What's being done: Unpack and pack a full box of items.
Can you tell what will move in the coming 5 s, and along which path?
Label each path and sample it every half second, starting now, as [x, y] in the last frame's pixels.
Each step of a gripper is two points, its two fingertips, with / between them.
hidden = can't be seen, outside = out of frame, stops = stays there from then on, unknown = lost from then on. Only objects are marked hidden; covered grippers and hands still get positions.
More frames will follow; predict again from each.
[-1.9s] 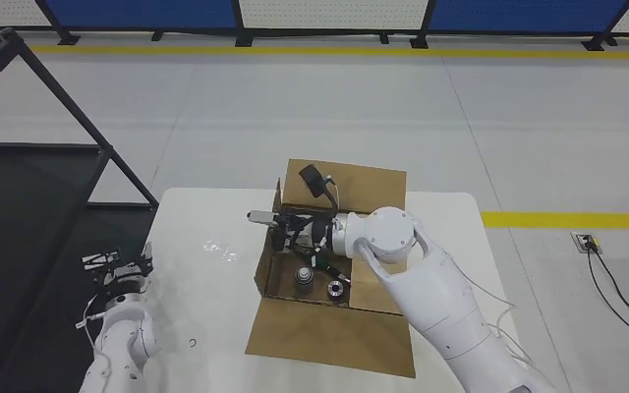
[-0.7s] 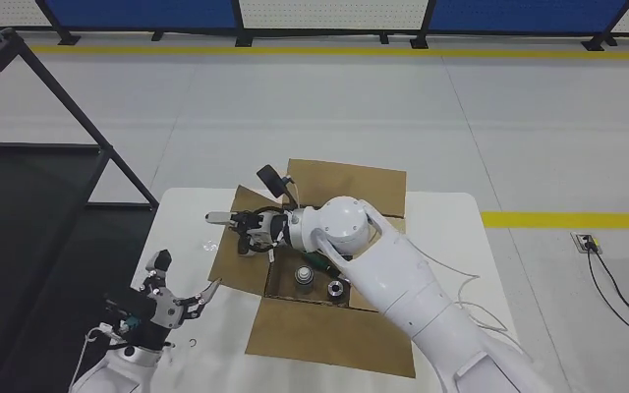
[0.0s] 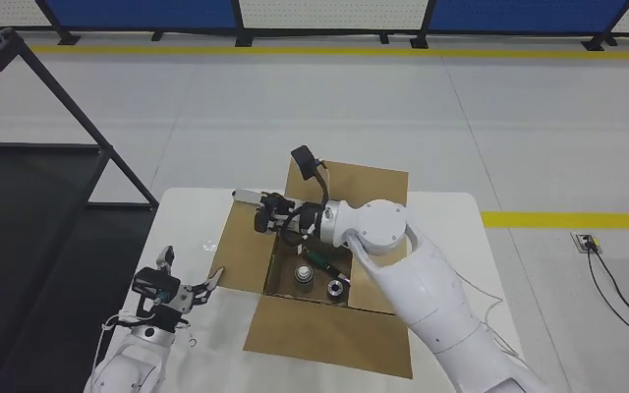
left gripper: [170, 247]/[223, 267] [177, 251]/[228, 273] [184, 235]/[238, 264] [192, 220]/[248, 255] [200, 205]/[258, 246] [241, 211]/[293, 260] [293, 226]/[341, 272] [313, 230]/[360, 261] [320, 234]/[369, 253] [336, 247]/[387, 259] [356, 239]/[408, 255]
right gripper: [233, 195]/[258, 222] [266, 196]/[285, 225] [295, 194]/[309, 222] [323, 191]/[332, 219] [352, 188]/[356, 216] [389, 187]/[383, 218] [433, 184]/[414, 217] [466, 185]/[438, 217] [477, 188]/[446, 220] [481, 190]/[449, 222] [505, 209]/[463, 236]

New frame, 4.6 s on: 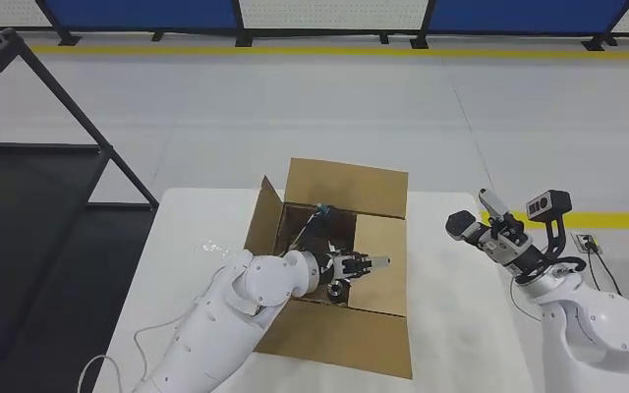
left gripper: [339, 250]/[390, 260] [360, 237]/[412, 253] [381, 224]/[434, 246] [395, 230]/[449, 254] [425, 238]/[482, 266] [447, 248]/[503, 272] [451, 254]/[505, 276] [452, 270]/[501, 288] [454, 263]/[503, 281] [466, 240]/[529, 255] [411, 230]/[481, 250]
right gripper: [482, 191]/[450, 223] [511, 214]/[466, 239] [541, 237]/[482, 255] [553, 248]/[489, 263] [587, 279]/[512, 279] [621, 304]/[545, 296] [627, 309]/[551, 299] stops

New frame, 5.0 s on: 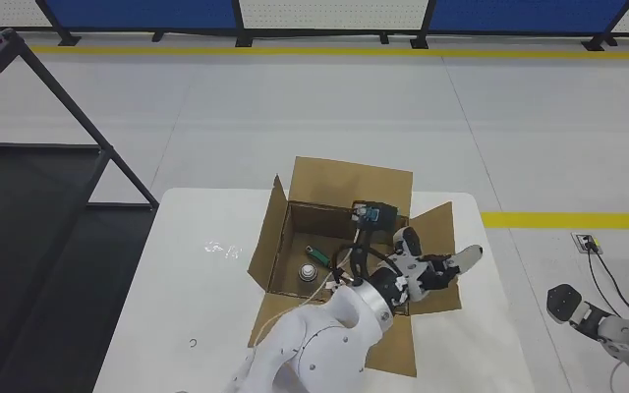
left gripper: [411, 230]/[481, 250] [360, 240]/[422, 245] [310, 250]/[363, 240] [265, 258]/[309, 234] [247, 257]/[273, 227] [240, 262]/[247, 228] [240, 269]/[239, 227] [241, 269]/[239, 227] [242, 268]/[239, 225] [245, 265]/[238, 222] [246, 261]/[229, 219]
right gripper: [627, 309]/[551, 299] [589, 292]/[523, 290] [552, 276]/[495, 280] [511, 264]/[463, 273] [439, 261]/[426, 264] [375, 242]/[402, 253] [365, 232]/[390, 251] [351, 235]/[376, 249] [332, 243]/[358, 248] [332, 249]/[358, 249] [332, 252]/[358, 248]

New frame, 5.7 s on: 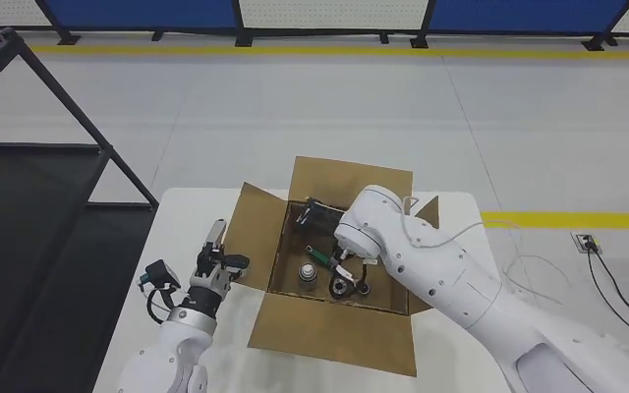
green-handled ratchet wrench: [337, 270] [337, 270] [337, 270] [337, 270] [337, 270] [341, 265] [348, 257] [355, 250] [361, 246] [377, 243] [433, 247]
left gripper: [245, 261]/[222, 220] [244, 261]/[220, 221] [244, 261]/[218, 221] [243, 263]/[218, 222] [241, 265]/[214, 225] [243, 267]/[217, 227] [249, 267]/[224, 228] [255, 268]/[231, 229] [256, 266]/[232, 227] [258, 264]/[234, 225] [264, 263]/[241, 223]
right gripper: [329, 265]/[352, 253] [330, 270]/[349, 257] [331, 275]/[347, 261] [333, 276]/[344, 266] [335, 275]/[342, 268] [339, 271]/[345, 264] [343, 263]/[351, 255] [348, 255]/[357, 247] [348, 250]/[359, 242] [361, 246]/[372, 238] [420, 250]/[431, 242]

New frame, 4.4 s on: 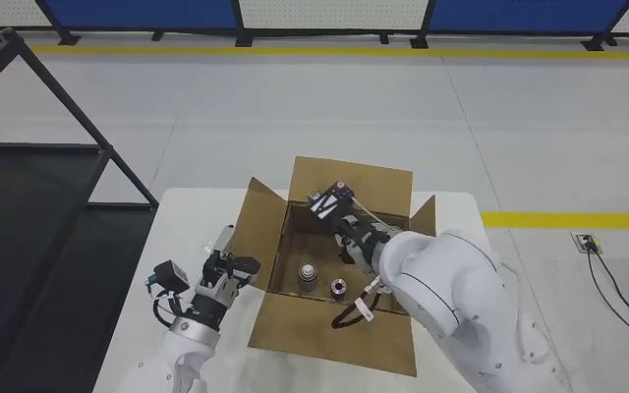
green-handled ratchet wrench: [366, 243] [422, 247] [479, 251] [477, 269] [475, 288] [476, 302] [474, 305] stops
left gripper: [257, 264]/[232, 226] [262, 263]/[240, 224] [268, 261]/[248, 221] [271, 262]/[251, 222] [274, 262]/[255, 223] [279, 264]/[261, 224] [281, 265]/[263, 226] [284, 266]/[267, 227] [290, 269]/[275, 230] [296, 271]/[283, 233] [288, 271]/[270, 233]
right gripper: [349, 246]/[361, 238] [408, 249]/[419, 241] [468, 253]/[478, 245] [467, 271]/[478, 265] [467, 289]/[478, 285] [469, 303]/[479, 300] [469, 306]/[479, 303] [468, 305]/[480, 298] [470, 296]/[486, 293] [476, 284]/[493, 293] [474, 275]/[499, 284]

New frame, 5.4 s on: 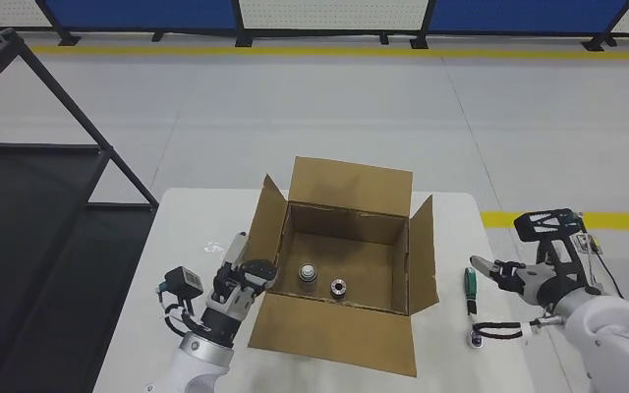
stepped metal cylinder: [308, 277] [308, 277] [308, 277] [308, 277] [308, 277] [308, 277] [308, 277] [308, 275] [307, 263] [337, 253] [341, 251]
left gripper: [272, 269]/[244, 233] [230, 270]/[188, 243] [223, 271]/[180, 245] [224, 270]/[183, 242] [223, 271]/[182, 244] stops
right gripper: [471, 258]/[511, 265] [407, 239]/[472, 212] [356, 245]/[414, 196] [330, 251]/[374, 206] [319, 259]/[356, 224] [307, 267]/[338, 242] [301, 274]/[324, 258] [302, 278]/[314, 269] [300, 266]/[313, 257] [329, 255]/[345, 247] [332, 254]/[349, 245]

